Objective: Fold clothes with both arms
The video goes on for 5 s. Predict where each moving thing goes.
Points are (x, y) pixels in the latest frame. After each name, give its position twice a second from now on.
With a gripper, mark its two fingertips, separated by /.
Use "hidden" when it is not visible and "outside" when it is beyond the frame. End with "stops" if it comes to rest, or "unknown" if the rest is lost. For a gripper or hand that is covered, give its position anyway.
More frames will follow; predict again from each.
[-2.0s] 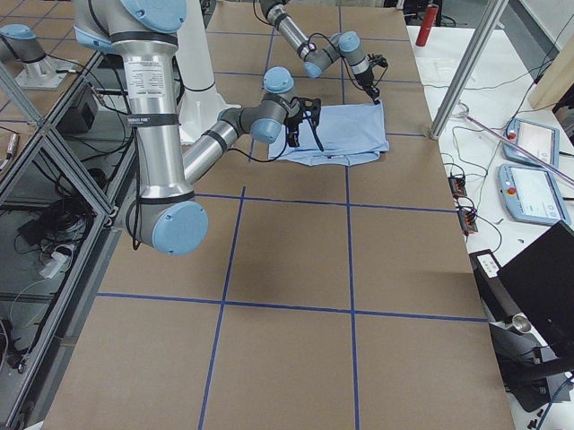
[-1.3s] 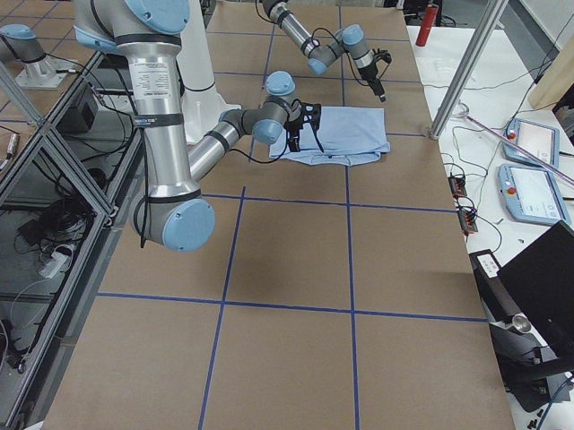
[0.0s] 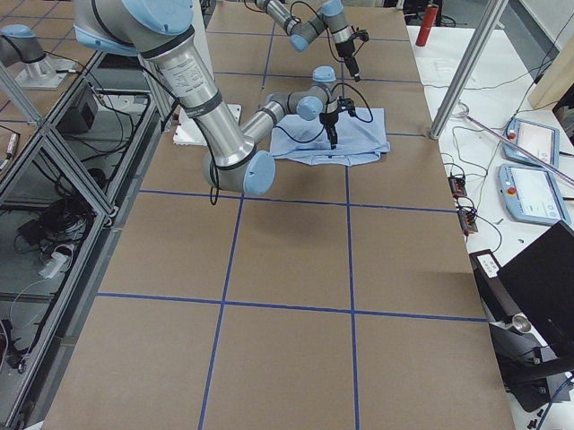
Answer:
robot's left gripper: (353, 78)/(357, 83) (353, 78)/(357, 83) (353, 79)/(357, 84) (353, 79)/(357, 84) (353, 79)/(357, 84) (353, 80)/(357, 84) (353, 81)/(358, 86) (353, 82)/(357, 87) (352, 82)/(356, 87) (327, 88)/(333, 92) (283, 99)/(292, 103)
robot's right gripper: (329, 137)/(334, 149) (331, 144)/(335, 151) (332, 143)/(335, 150) (332, 147)/(334, 149) (333, 147)/(334, 150) (334, 147)/(334, 147) (334, 152)/(334, 152) (337, 160)/(337, 161) (338, 146)/(342, 159) (328, 129)/(331, 146) (316, 122)/(316, 141)

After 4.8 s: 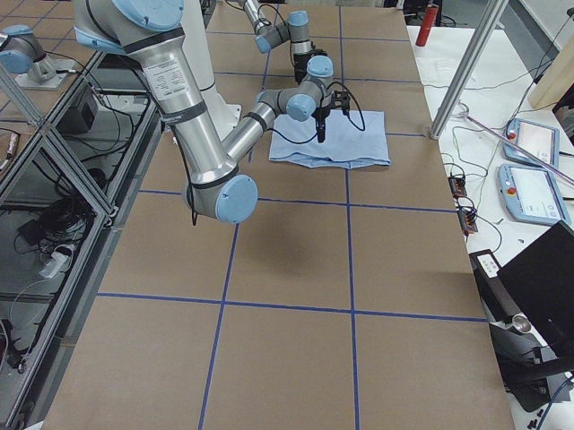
robot's left gripper: (302, 94)/(310, 97) (270, 103)/(281, 109) (273, 105)/(284, 111) (276, 106)/(286, 112) (275, 106)/(285, 112) (275, 108)/(284, 113) (277, 110)/(282, 113) (278, 111)/(280, 112) (274, 110)/(274, 110) (270, 107)/(270, 107) (267, 106)/(267, 107)
robot's right gripper: (319, 124)/(321, 142) (315, 123)/(316, 141) (315, 123)/(316, 141) (315, 123)/(316, 141) (315, 125)/(315, 143) (315, 125)/(315, 143) (315, 125)/(315, 144) (315, 126)/(315, 144) (314, 127)/(313, 145) (303, 126)/(297, 143) (283, 136)/(273, 151)

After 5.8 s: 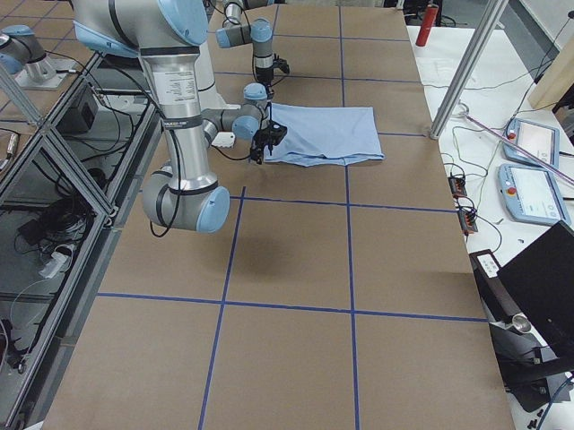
light blue shirt: (323, 135) (323, 135) (323, 135) (323, 135) (323, 135) (323, 135) (323, 135) (323, 135) (321, 134) (315, 132) (308, 130)
robot's left gripper: (267, 107)/(268, 107) (267, 107)/(268, 107) (267, 107)/(268, 107) (267, 107)/(267, 107) (267, 107)/(267, 107) (267, 107)/(268, 107) (267, 107)/(267, 107) (267, 107)/(267, 107) (267, 107)/(267, 107) (266, 106)/(267, 106) (252, 101)/(252, 101)
robot's right gripper: (270, 150)/(260, 164) (272, 150)/(263, 164) (273, 147)/(264, 162) (275, 146)/(266, 161) (277, 145)/(269, 159) (278, 146)/(270, 161) (278, 148)/(270, 162) (277, 152)/(273, 158) (276, 154)/(276, 154) (277, 150)/(277, 150) (266, 144)/(266, 144)

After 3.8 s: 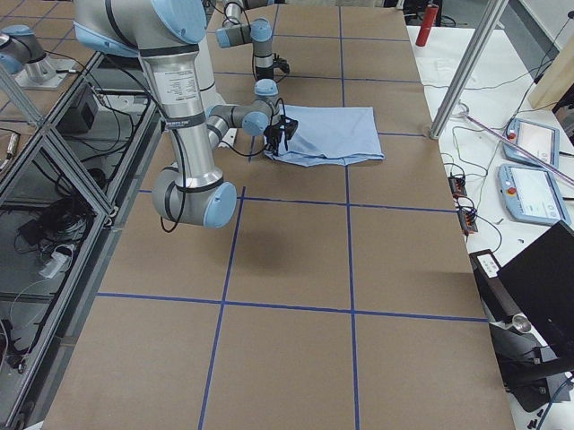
light blue shirt: (324, 134) (317, 133) (311, 131) (305, 129) (311, 129) (318, 130) (325, 130) stops
robot's left gripper: (267, 107)/(267, 107) (267, 107)/(267, 107) (260, 104)/(260, 104) (246, 96)/(246, 97) (261, 91)/(262, 91) (294, 88)/(294, 88) (324, 92)/(324, 93) (356, 85)/(361, 89) (354, 79)/(361, 87) (355, 63)/(358, 72) (356, 58)/(360, 66)
robot's right gripper: (276, 154)/(276, 155) (277, 152)/(277, 152) (273, 146)/(273, 146) (259, 142)/(259, 142) (283, 129)/(283, 129) (318, 126)/(318, 127) (341, 130)/(341, 131) (365, 135)/(363, 141) (367, 118)/(362, 134) (338, 110)/(337, 124) (324, 112)/(327, 124)

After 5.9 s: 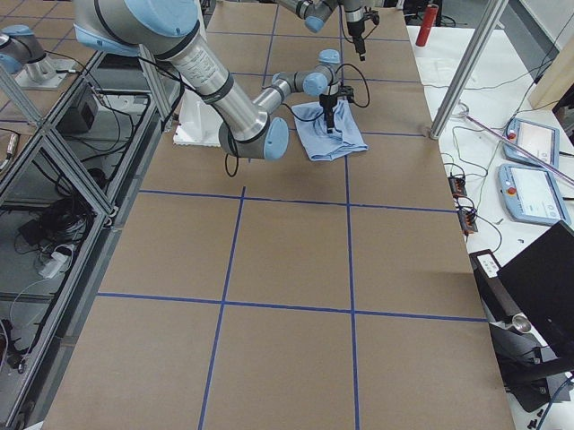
robot's right gripper: (326, 121)/(329, 133) (325, 117)/(328, 129) (321, 121)/(324, 133) (329, 121)/(332, 132) (344, 125)/(348, 136) (368, 124)/(372, 136) (367, 111)/(370, 125) (355, 124)/(352, 136) (353, 133)/(350, 139) (349, 134)/(347, 139) (346, 135)/(344, 140)

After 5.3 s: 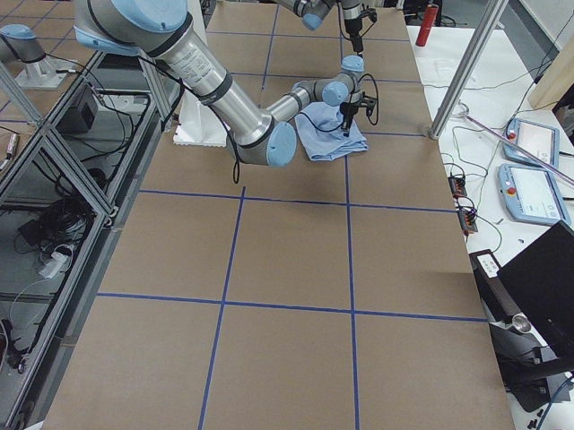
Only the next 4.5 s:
robot's left gripper: (355, 53)/(359, 60) (355, 53)/(360, 60) (355, 52)/(360, 59) (355, 54)/(359, 60) (347, 69)/(351, 75) (347, 82)/(351, 88) (343, 96)/(346, 101) (343, 104)/(345, 108) stops
robot's right gripper: (346, 136)/(346, 136) (349, 137)/(349, 137) (363, 142)/(362, 143) (371, 134)/(368, 145) (384, 125)/(380, 140) (389, 137)/(388, 154) (390, 147)/(390, 164) stops

